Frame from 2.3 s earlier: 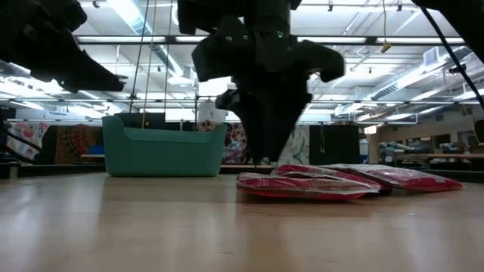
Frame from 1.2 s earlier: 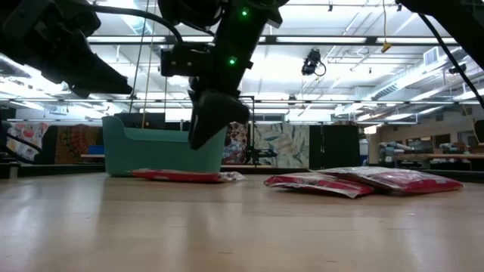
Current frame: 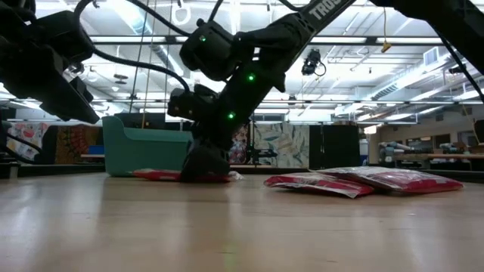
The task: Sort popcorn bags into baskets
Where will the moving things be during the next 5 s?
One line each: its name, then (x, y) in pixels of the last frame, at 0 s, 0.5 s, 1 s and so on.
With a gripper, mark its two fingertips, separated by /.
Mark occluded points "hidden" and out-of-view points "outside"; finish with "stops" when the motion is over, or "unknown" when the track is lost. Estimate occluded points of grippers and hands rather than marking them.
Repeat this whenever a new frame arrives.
red popcorn bag: (187, 175) (191, 160) (182, 134) (163, 106) (172, 122) hidden hidden hidden hidden hidden hidden
red popcorn bag: (320, 184) (320, 184) (320, 184) (320, 184) (320, 184) (320, 184) (320, 184) (320, 184) (320, 184) (300, 183) (213, 180)
red popcorn bag: (390, 180) (390, 180) (390, 180) (390, 180) (390, 180) (390, 180) (390, 180) (390, 180) (390, 180) (399, 181) (400, 185)
robot's left gripper: (97, 120)/(89, 112) (106, 116)/(99, 108) (109, 111)/(104, 103) (115, 105)/(111, 97) (115, 104)/(111, 96) (115, 104)/(110, 97) (114, 107)/(109, 101) (115, 109)/(109, 104) (120, 104)/(115, 101) (121, 103)/(116, 99) (122, 100)/(117, 96)
robot's right gripper: (185, 184)/(188, 173) (203, 175)/(203, 174) (191, 93)/(191, 92) (169, 93)/(169, 92) (175, 102)/(176, 100) (180, 112)/(181, 105) (187, 105)/(185, 100) (257, 129)/(252, 129) (312, 166)/(305, 164) (334, 182)/(325, 180) (216, 160)/(217, 154)

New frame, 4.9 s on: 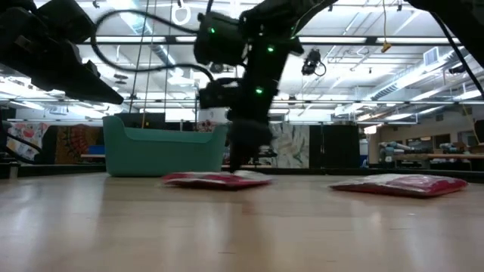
red popcorn bag: (217, 180) (197, 179) (197, 179) (197, 179) (203, 178) (200, 178) (197, 177) (192, 168) (192, 101) (171, 97) hidden
robot's left gripper: (122, 100)/(117, 96) (132, 92)/(130, 88) (153, 127)/(156, 125) (171, 150)/(175, 149) (187, 178)/(191, 179) (181, 185)/(185, 187) (180, 186)/(184, 188) (159, 145)/(158, 145) (125, 92)/(118, 89) (111, 82)/(103, 77) (106, 82)/(96, 77)
robot's right gripper: (230, 172)/(230, 166) (238, 164)/(231, 158) (278, 183)/(266, 174) (255, 169)/(246, 158) (247, 174)/(238, 162) (244, 183)/(234, 170) (228, 176)/(222, 167) (225, 162)/(225, 161) (212, 96)/(212, 95) (186, 93)/(186, 92) (183, 132)/(183, 126)

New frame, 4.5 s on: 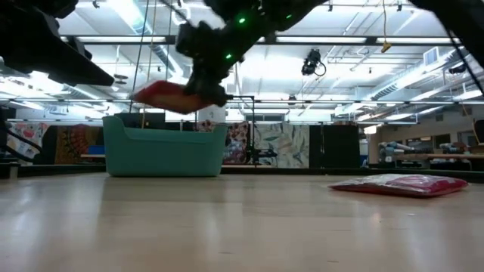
red popcorn bag: (400, 185) (400, 185) (400, 185) (400, 185) (400, 185) (389, 186) (264, 180) (239, 178) stops
robot's left gripper: (111, 82)/(103, 77) (106, 82)/(96, 77) (112, 82)/(103, 79) (117, 78)/(110, 78) (117, 78)/(110, 79) (119, 76)/(113, 77) (129, 79)/(125, 80) (139, 90)/(138, 90) (134, 95)/(129, 94) stops
robot's right gripper: (186, 93)/(186, 92) (183, 132)/(183, 126) (233, 91)/(230, 92) (329, 110)/(320, 117) (391, 150)/(381, 152) (410, 186)/(401, 186) (253, 137)/(253, 135) (252, 149)/(245, 142) (250, 170)/(240, 156) (253, 183)/(243, 169) (256, 184)/(253, 180)

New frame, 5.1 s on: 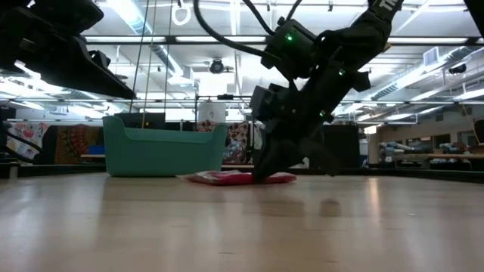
red popcorn bag: (238, 178) (205, 138) (188, 94) (182, 139) (178, 176) (178, 176) (180, 176) (192, 178) (201, 180) stops
robot's left gripper: (132, 95)/(126, 94) (85, 83)/(68, 74) (84, 84)/(67, 74) (85, 95)/(71, 86) (117, 132)/(114, 132) (144, 149)/(147, 152) (154, 168)/(158, 172) (161, 178)/(164, 180) (170, 172)/(171, 172) (168, 168)/(168, 169) (165, 172)/(166, 172)
robot's right gripper: (254, 181)/(253, 180) (209, 113)/(209, 113) (180, 60)/(180, 60) (173, 86)/(173, 85) (196, 120)/(194, 116) (232, 156)/(227, 149) (241, 172)/(234, 162) (207, 157)/(204, 148) (192, 166)/(189, 147) (194, 176)/(197, 157) (200, 188)/(200, 169)

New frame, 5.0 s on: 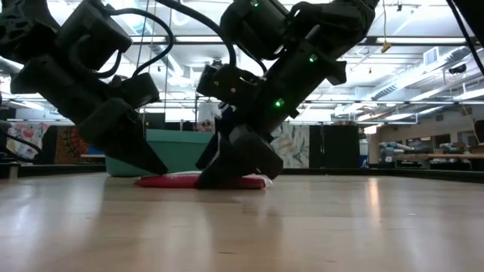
red popcorn bag: (203, 180) (195, 159) (188, 139) (178, 117) (170, 101) hidden hidden hidden hidden hidden hidden
robot's left gripper: (165, 172)/(166, 172) (161, 163)/(159, 161) (136, 130)/(127, 125) (112, 134)/(99, 128) (122, 131)/(111, 127) (123, 133)/(113, 129) (125, 133)/(114, 132) (156, 104)/(152, 109) (178, 91)/(177, 97) (191, 84)/(186, 88) (195, 74)/(190, 77)
robot's right gripper: (200, 188)/(200, 169) (210, 190)/(209, 185) (200, 160)/(200, 160) (183, 99)/(183, 99) (170, 105)/(170, 104) (181, 116)/(181, 111) (192, 87)/(190, 84) (317, 125)/(311, 127) (460, 107)/(445, 115) outside outside

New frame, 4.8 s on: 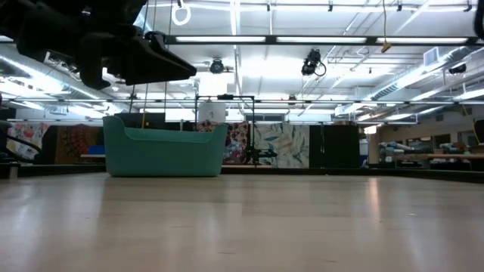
red popcorn bag: hidden hidden (393, 186) (259, 181) (259, 181) (258, 180) (254, 180) (248, 169) (244, 137) (221, 115) (190, 70)
red popcorn bag: hidden hidden (340, 187) (207, 177) stops
robot's left gripper: (195, 72)/(191, 75) (194, 74)/(190, 77) (193, 79)/(189, 82) (189, 91)/(185, 92) (203, 119)/(200, 118) (221, 158)/(221, 161) (222, 169)/(221, 173) (208, 156)/(206, 159) (171, 120)/(165, 121) (135, 101)/(125, 97) (118, 88)/(107, 82)
robot's right gripper: outside outside (409, 194)/(407, 196) (264, 122)/(264, 124) (292, 151)/(285, 142) (292, 191)/(275, 164) (263, 185)/(251, 162) (258, 179)/(257, 178) (259, 128)/(259, 128) (234, 106)/(234, 106) (200, 62)/(200, 62)

